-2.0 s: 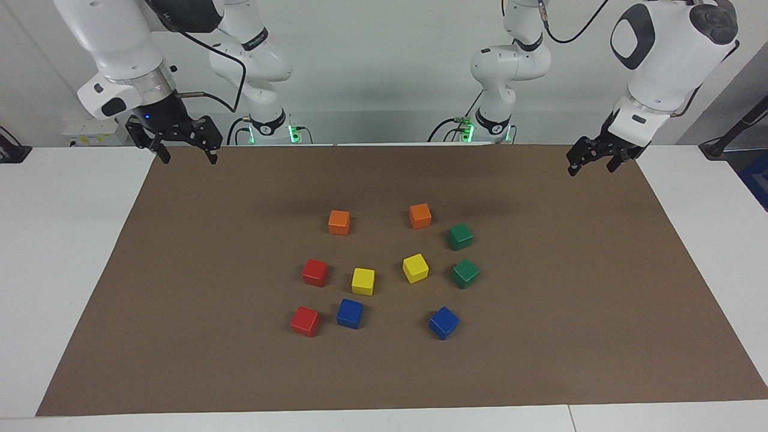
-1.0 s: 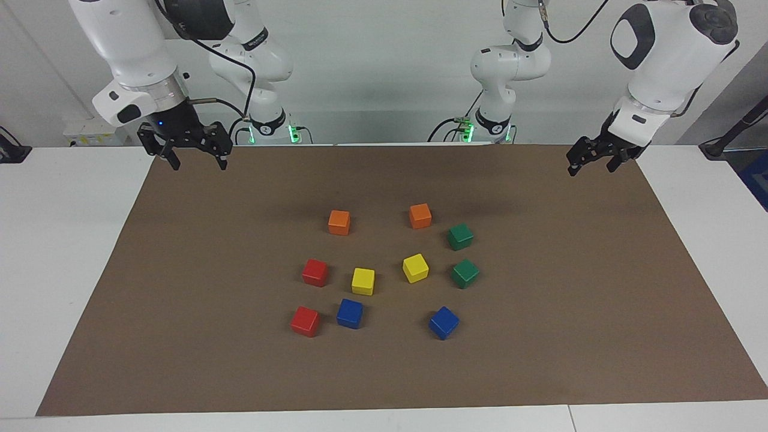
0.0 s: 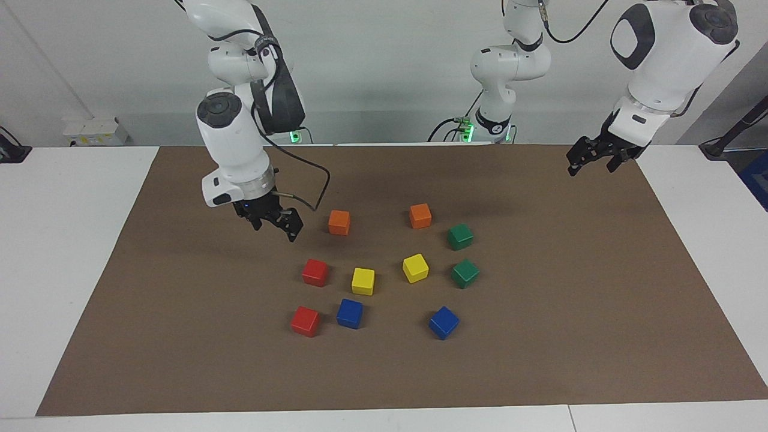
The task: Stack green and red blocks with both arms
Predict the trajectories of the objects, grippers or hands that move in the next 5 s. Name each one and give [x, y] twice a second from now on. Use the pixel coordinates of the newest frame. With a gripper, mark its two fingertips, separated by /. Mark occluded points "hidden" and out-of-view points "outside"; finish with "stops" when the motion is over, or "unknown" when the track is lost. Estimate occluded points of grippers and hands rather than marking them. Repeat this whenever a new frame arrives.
red block: [314, 272] [314, 273] [314, 273] [314, 275] [314, 275] [313, 275] [288, 268] [240, 258] [212, 260] [202, 260] [200, 260]
green block: [460, 236] [460, 236] [460, 236] [460, 236] [460, 236] [460, 236] [460, 237] [460, 238] [461, 239] [479, 238] [533, 238]
robot's left gripper: [574, 172]/[610, 168] [573, 171]/[608, 167] [573, 169]/[609, 165] [555, 181]/[591, 177] [476, 214]/[507, 207] [458, 235]/[488, 229] [452, 241]/[481, 234] [447, 243]/[474, 235] [448, 245]/[473, 235] [469, 243]/[484, 238] [523, 242]/[541, 239]
robot's right gripper: [268, 233]/[300, 244] [287, 243]/[319, 252] [290, 266]/[321, 276] [293, 272]/[324, 281] [296, 271]/[327, 281] [305, 274]/[323, 279] [293, 271]/[312, 275] [208, 253]/[229, 255] [188, 261]/[208, 261] stops

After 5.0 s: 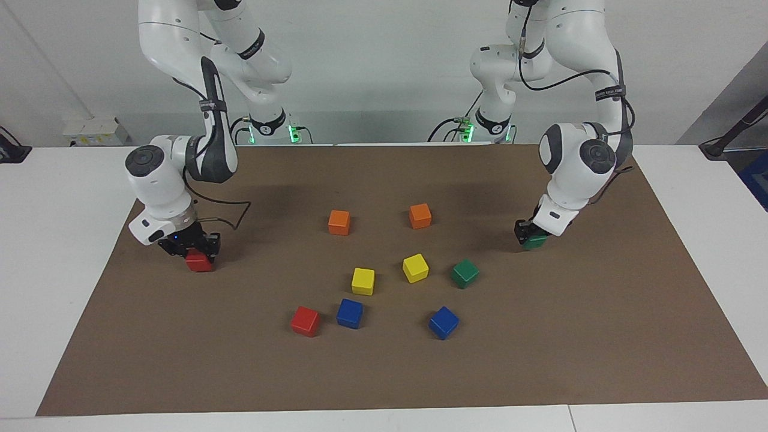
red block: [305, 320] [305, 320] [305, 320] [305, 320] [305, 320] [305, 323] [305, 324] [297, 321] [232, 281] [195, 255] [190, 252]
green block: [533, 238] [550, 238] stops
robot's left gripper: [522, 242]/[539, 239] [540, 241]/[557, 239] [542, 241]/[559, 240] [542, 244]/[559, 243] [537, 244]/[565, 243] [508, 250]/[538, 243] [483, 262]/[510, 250] [461, 271]/[486, 256] [461, 275]/[486, 259] [461, 281]/[484, 264] [459, 283]/[475, 270]
robot's right gripper: [191, 261]/[211, 261] [180, 260]/[214, 260] [204, 255]/[242, 259] [278, 284]/[312, 294] [288, 308]/[322, 319] [286, 319]/[319, 332] [289, 322]/[317, 334] [294, 326]/[312, 334] [224, 286]/[247, 290] [178, 259]/[200, 257] [183, 258]/[204, 256]

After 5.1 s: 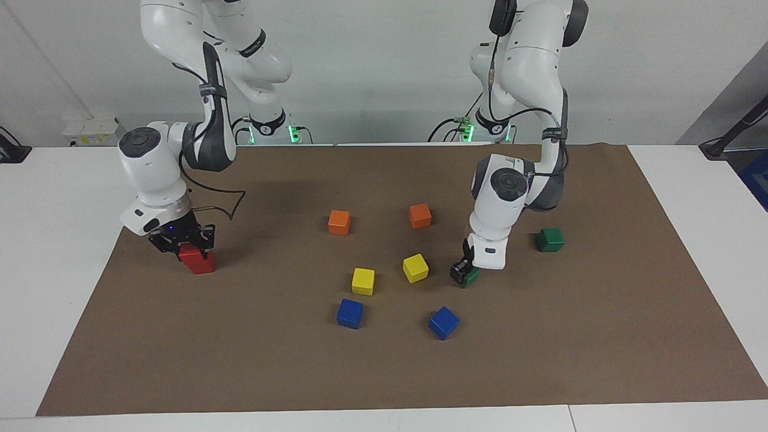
green block: [467, 275] [519, 256] [535, 251] [557, 244] [564, 235] [564, 229] stops
robot's left gripper: [461, 282]/[473, 271] [513, 259]/[530, 253] [535, 251]/[554, 249] [554, 245]/[574, 246] [556, 236]/[575, 239] [554, 228]/[572, 231] [551, 229]/[569, 231] [550, 231]/[568, 232] [542, 231]/[573, 232] [562, 205]/[596, 206] [571, 184]/[607, 185]
robot's right gripper: [182, 259]/[204, 257] [182, 259]/[204, 258] [174, 257]/[211, 254] [167, 239]/[207, 236] [171, 195]/[215, 191] [164, 173]/[208, 170] [167, 165]/[210, 162] stops

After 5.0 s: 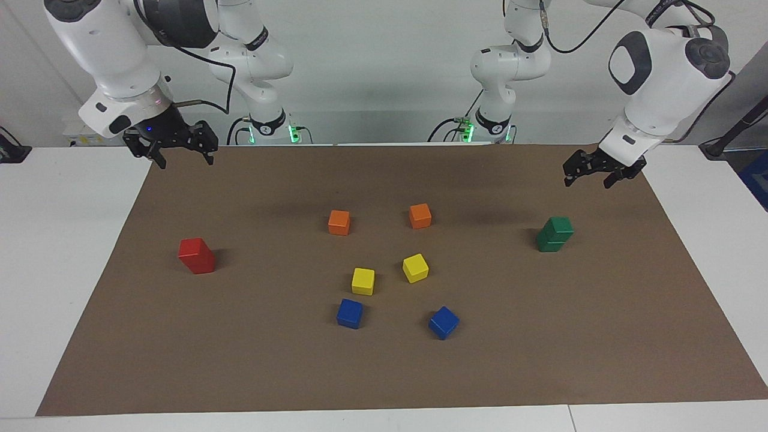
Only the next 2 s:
robot's left gripper: [570, 183]/[606, 184] [562, 184]/[598, 184] [571, 175]/[609, 175] [574, 164]/[614, 165] unknown

